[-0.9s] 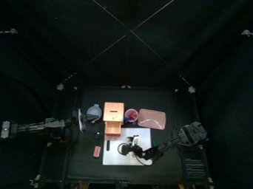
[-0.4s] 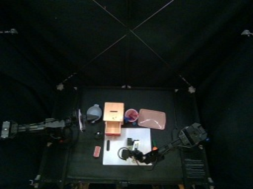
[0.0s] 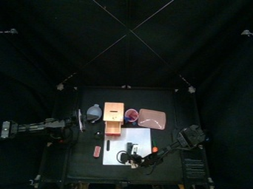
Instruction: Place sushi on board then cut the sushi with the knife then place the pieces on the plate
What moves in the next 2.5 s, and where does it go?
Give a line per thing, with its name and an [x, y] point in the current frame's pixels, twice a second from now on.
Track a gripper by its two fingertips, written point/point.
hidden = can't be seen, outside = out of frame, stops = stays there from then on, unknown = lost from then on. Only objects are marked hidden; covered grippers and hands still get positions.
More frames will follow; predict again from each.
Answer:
right gripper: [129, 144]/[128, 156] [135, 140]/[132, 154] [141, 114]/[137, 126] [133, 109]/[131, 121] [130, 109]/[128, 121] [128, 109]/[126, 121]

